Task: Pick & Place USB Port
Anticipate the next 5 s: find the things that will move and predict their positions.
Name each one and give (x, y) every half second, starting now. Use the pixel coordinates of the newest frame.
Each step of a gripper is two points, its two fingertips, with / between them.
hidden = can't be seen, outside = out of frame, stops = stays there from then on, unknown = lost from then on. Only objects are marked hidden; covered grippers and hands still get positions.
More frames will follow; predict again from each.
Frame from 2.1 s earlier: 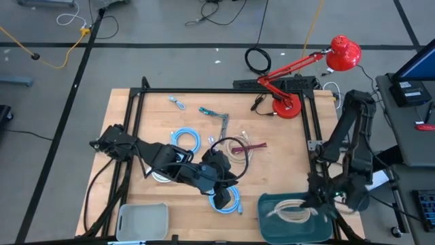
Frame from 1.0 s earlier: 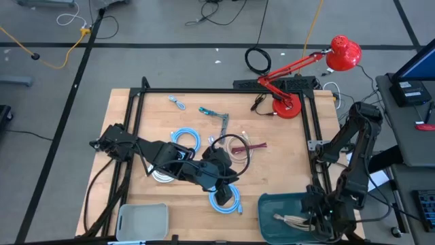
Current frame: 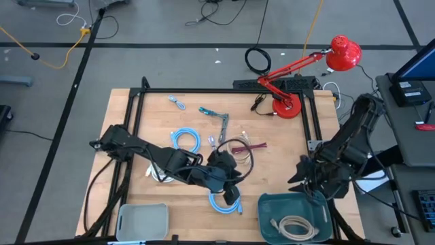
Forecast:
coiled beige cable: (296, 228) (292, 216) stops
robot's left gripper: (243, 173)/(245, 178) (236, 146)/(239, 150) (196, 124)/(200, 127) (182, 113)/(186, 115) (189, 118)/(193, 118) (210, 122)/(213, 122) (213, 106)/(216, 106) (176, 118)/(180, 118) (167, 166)/(168, 166) (166, 222)/(166, 222) (178, 222)/(178, 222)
robot's right gripper: (289, 190)/(289, 183) (272, 178)/(272, 172) (251, 155)/(253, 150) (232, 145)/(235, 141) (231, 140)/(233, 136) (242, 143)/(243, 139) (251, 145)/(252, 140) (256, 144)/(257, 138) (259, 145)/(259, 140) (259, 145)/(259, 140) (258, 149)/(258, 144)

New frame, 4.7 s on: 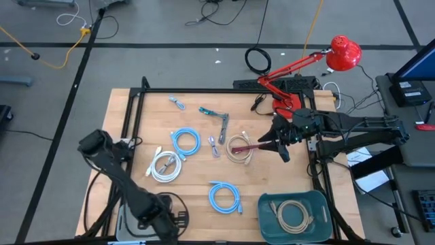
grey plastic tray: (142, 222) (142, 222) (142, 222) (142, 222) (159, 216) (182, 211) (195, 208) (195, 208) (198, 209) (201, 210) (206, 211)
coiled blue cable: (225, 197) (225, 197) (225, 197) (225, 197) (225, 197) (226, 197) (234, 195) (234, 195) (236, 194) (238, 194) (240, 191)
robot's left gripper: (170, 226)/(170, 226) (185, 210)/(185, 210) (151, 217)/(151, 217) (160, 218)/(160, 218) (179, 219)/(179, 219) (207, 203)/(207, 203) (226, 194)/(226, 194) (184, 181)/(184, 181) (160, 204)/(160, 204) (170, 201)/(170, 201) (177, 211)/(177, 211)
robot's right gripper: (258, 147)/(258, 141) (258, 149)/(258, 144) (259, 150)/(258, 145) (260, 151)/(259, 146) (262, 152)/(260, 146) (262, 152)/(260, 146) (262, 150)/(261, 145) (262, 150)/(261, 145) (262, 150)/(261, 145) (266, 154)/(264, 149) (266, 152)/(264, 146)

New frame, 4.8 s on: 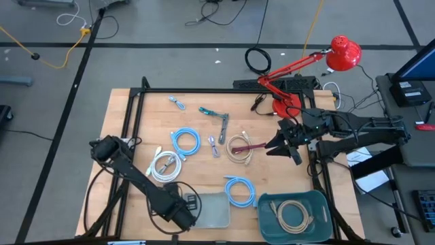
grey plastic tray: (206, 211) (206, 211) (207, 211) (207, 211) (206, 220) (205, 225) stops
robot's left gripper: (176, 205)/(176, 205) (162, 195)/(162, 195) (197, 164)/(197, 164) (203, 178)/(203, 178) (208, 203)/(208, 203) (202, 186)/(202, 186) (176, 197)/(176, 197) (169, 159)/(169, 159) (170, 112)/(170, 112) (175, 107)/(175, 107) (171, 100)/(175, 98)
robot's right gripper: (267, 154)/(265, 148) (265, 152)/(264, 146) (265, 152)/(264, 147) (267, 154)/(266, 149) (267, 154)/(266, 148) (266, 152)/(265, 146) (267, 154)/(265, 148) (266, 154)/(264, 148) (264, 152)/(263, 147) (259, 145)/(260, 141) (258, 140)/(259, 136)

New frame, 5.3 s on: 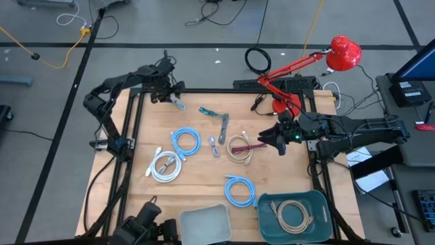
small light blue USB cable: (177, 103) (177, 103) hidden hidden hidden hidden hidden (204, 231) stops
robot's left gripper: (173, 101)/(180, 99) (178, 107)/(184, 105) (177, 102)/(177, 102) (169, 144)/(169, 144) (190, 205)/(190, 206) (199, 224)/(199, 225) (200, 221)/(203, 226) (203, 167)/(205, 168) (209, 132)/(209, 132) (209, 136)/(209, 136) (205, 140)/(206, 140)
robot's right gripper: (258, 138)/(259, 134) (258, 138)/(259, 134) (257, 136)/(258, 133) (257, 134)/(259, 130) (253, 136)/(255, 132) (251, 143)/(252, 138) (253, 150)/(254, 145) (253, 151)/(254, 146) (253, 141)/(256, 137) (250, 144)/(253, 138) (251, 150)/(253, 140)

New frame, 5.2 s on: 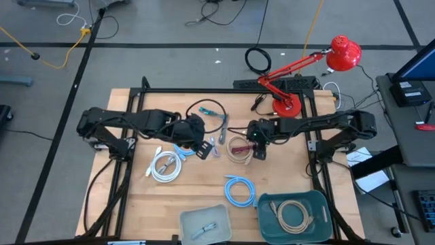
maroon USB cable: (248, 148) (248, 148) (248, 147) (245, 133) (242, 116) (237, 118) (231, 119) (219, 129) (181, 177) (191, 201) (197, 212)
robot's left gripper: (205, 142)/(205, 142) (204, 144)/(204, 144) (205, 143)/(205, 144) (204, 132)/(204, 132) (208, 125)/(209, 125) (232, 124)/(233, 126) (233, 113)/(233, 117) (225, 120)/(225, 121) (182, 175)/(182, 176) (194, 199)/(194, 200) (204, 213)/(203, 214)
robot's right gripper: (252, 146)/(254, 138) (257, 151)/(259, 144) (262, 152)/(263, 150) (255, 146)/(255, 146) (248, 133)/(248, 133) (243, 136)/(243, 136) (232, 140)/(232, 140) (234, 140)/(233, 138) (243, 140)/(242, 132) (235, 142)/(236, 135) (231, 145)/(232, 139)

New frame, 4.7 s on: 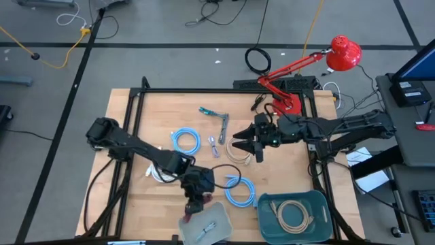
maroon USB cable: (198, 208) (197, 215) (198, 217) (200, 225) (203, 217) (206, 219) (208, 220) (209, 221) (206, 222) stops
robot's left gripper: (202, 209)/(202, 210) (203, 216)/(203, 218) (202, 217)/(201, 221) (205, 222)/(205, 224) (205, 215)/(205, 216) (206, 216)/(206, 217) (209, 212)/(207, 220) (208, 206)/(207, 214) (207, 169)/(208, 175) (210, 150)/(213, 155) (211, 151)/(214, 157)
robot's right gripper: (232, 144)/(233, 137) (230, 144)/(231, 137) (230, 143)/(230, 137) (230, 144)/(230, 138) (230, 146)/(231, 139) (230, 143)/(231, 137) (230, 143)/(231, 137) (231, 145)/(232, 138) (244, 154)/(247, 148) (252, 152)/(258, 148) (248, 146)/(255, 142)

